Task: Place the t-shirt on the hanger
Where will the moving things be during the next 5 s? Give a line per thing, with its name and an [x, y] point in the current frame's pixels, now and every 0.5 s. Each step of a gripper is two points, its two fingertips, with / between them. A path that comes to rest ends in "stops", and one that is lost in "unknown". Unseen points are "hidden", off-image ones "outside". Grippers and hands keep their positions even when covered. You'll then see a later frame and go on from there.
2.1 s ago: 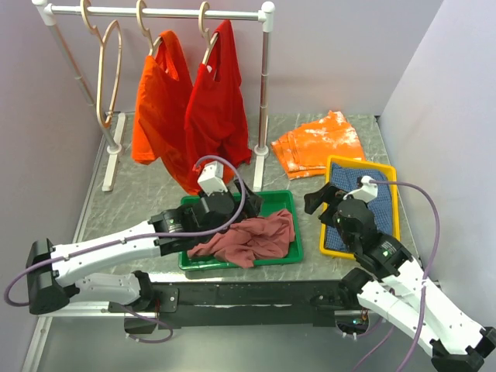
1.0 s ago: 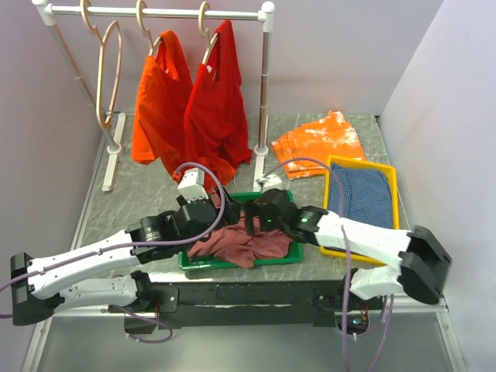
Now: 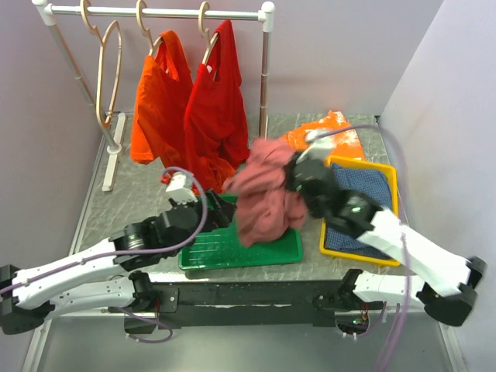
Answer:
pink t-shirt: [267, 191] [377, 148] [378, 172] [372, 170] [367, 170] [315, 189] [250, 216] [250, 216] [251, 215] [253, 218] [256, 227]
green tray: [240, 230] [240, 230] [240, 230] [223, 231] [195, 232] [153, 232] [126, 230] stops
robot's left gripper: [211, 209]/[235, 206] [275, 205]/[298, 207] [316, 202]/[340, 202] [303, 218]/[327, 214] [260, 228]/[285, 224] [198, 234]/[222, 225] [204, 219]/[226, 212] [213, 225]/[236, 221] [215, 226]/[237, 222] [210, 226]/[233, 222] [209, 223]/[232, 219]
robot's right gripper: [287, 165]/[287, 165] [389, 129]/[389, 129] [390, 137]/[390, 137] [397, 140]/[397, 140] [385, 141]/[385, 141] [324, 139]/[324, 139] [280, 223]/[299, 223] [280, 247]/[290, 247] [262, 251]/[272, 250] [272, 218]/[272, 218] [259, 196]/[259, 196]

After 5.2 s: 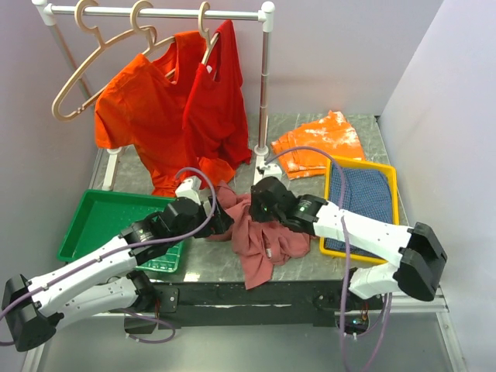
pink t-shirt: [258, 231] [260, 232] [263, 233] [261, 222] [251, 187] [250, 163] [259, 162] [256, 193] [253, 218] stops
robot's left gripper: [209, 224]/[232, 220] [219, 225]/[242, 224] [235, 222]/[250, 224] [238, 229]/[238, 229] [211, 179]/[211, 179] [186, 124]/[186, 124] [184, 113]/[184, 113] [217, 233]/[217, 233] [209, 236]/[223, 236] [158, 160]/[180, 159] [97, 68]/[128, 54]
robot's right gripper: [249, 211]/[256, 210] [270, 225]/[284, 224] [275, 239]/[289, 239] [277, 239]/[279, 239] [293, 180]/[293, 180] [328, 96]/[328, 96] [330, 69]/[330, 69] [288, 214]/[288, 214] [279, 224]/[290, 226] [276, 214]/[293, 217] [270, 215]/[288, 215]

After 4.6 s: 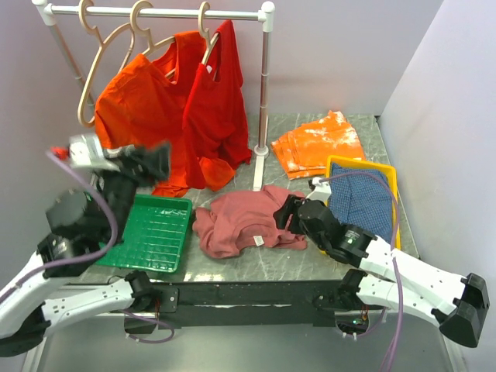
beige hanger: [104, 64] [104, 64] [104, 64] [104, 64] [102, 64] [94, 64] [90, 58] [88, 72] [78, 78] [158, 81] [243, 168]
robot's left gripper: [146, 144]/[170, 141] [80, 61]/[111, 45] [55, 56]/[82, 44] [78, 79]/[97, 71] [89, 84]/[98, 81] [97, 80]/[99, 80] [94, 77]/[95, 76] [96, 109]/[98, 108] [76, 128]/[78, 128] [157, 117]/[158, 117] [226, 189]/[227, 189]
robot's right gripper: [275, 213]/[292, 215] [270, 215]/[287, 216] [263, 218]/[280, 217] [260, 219]/[277, 218] [260, 219]/[277, 218] [260, 219]/[277, 218] [260, 219]/[277, 218] [260, 219]/[277, 218] [264, 219]/[282, 218] [279, 216]/[295, 216] [297, 219]/[312, 222]

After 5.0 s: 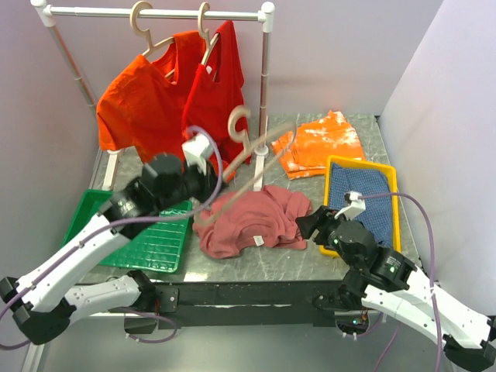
pink t-shirt: [250, 220] [250, 220] [250, 220] [250, 220] [250, 220] [250, 220] [250, 220] [255, 218] [262, 215] stops
beige hanger: [243, 165] [236, 217] [228, 220] [217, 223] [209, 231] [217, 238] [226, 232] [242, 214] [260, 203] [264, 205] [268, 210]
robot's left gripper: [227, 183]/[228, 184] [216, 230]/[217, 231] [213, 240]/[214, 240] [198, 238]/[199, 238] [192, 243]/[193, 243] [197, 250]/[198, 251] [199, 251]/[200, 252] [220, 229]/[221, 230] [243, 218]/[244, 219] [247, 218]/[248, 218] [249, 224]/[250, 224]
robot's right gripper: [296, 219]/[312, 221] [283, 234]/[299, 235] [275, 244]/[290, 242] [263, 247]/[278, 243] [279, 233]/[281, 232] [283, 221]/[283, 221] [283, 216]/[283, 216] [273, 189]/[273, 189] [261, 185]/[261, 185] [265, 194]/[282, 191] [254, 188]/[275, 182]

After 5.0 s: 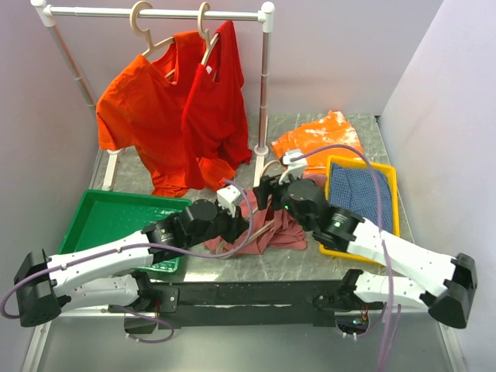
beige hanger: [268, 210] [268, 214] [269, 213] [269, 212] [267, 211] [266, 208] [263, 199] [260, 196] stops
robot's left gripper: [249, 224]/[250, 224] [250, 226]/[251, 227] [251, 224]/[252, 225] [251, 224]/[252, 225] [242, 208]/[261, 219] [197, 210]/[212, 208] [191, 218]/[200, 218] [242, 240]/[257, 247] [246, 245]/[260, 248] [249, 247]/[258, 248] [238, 241]/[238, 241]
robot's right gripper: [254, 188]/[275, 182] [259, 187]/[273, 183] [258, 192]/[276, 186] [259, 191]/[271, 187] [267, 188]/[271, 187] [268, 184]/[271, 183] [266, 174]/[269, 174] stops

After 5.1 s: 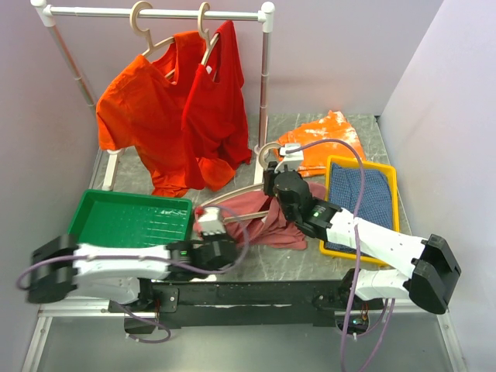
pink t-shirt: [260, 218] [263, 216] [262, 212] [261, 207] [260, 201] [259, 196] [256, 192] [271, 187] [270, 190] [268, 184] [267, 185]
beige hanger: [262, 194] [267, 187] [270, 178] [275, 173] [280, 168] [287, 157] [292, 154] [298, 147] [293, 149] [289, 136] [287, 139]
robot's left gripper: [234, 240]/[234, 240] [211, 223]/[211, 223] [199, 204]/[199, 204] [198, 204]/[198, 204] [214, 169]/[214, 169] [244, 161]/[244, 161] [237, 139]/[237, 139] [219, 143]/[219, 143] [243, 148]/[243, 148] [238, 148]/[238, 148] [237, 142]/[237, 142]
robot's right gripper: [266, 171]/[270, 171] [273, 163]/[277, 163] [278, 155]/[282, 155] [280, 160]/[284, 160] [279, 150]/[284, 150] [277, 137]/[281, 137] [284, 131]/[289, 130] [294, 123]/[299, 123] [281, 127]/[286, 126] [285, 113]/[290, 113] [277, 118]/[282, 118]

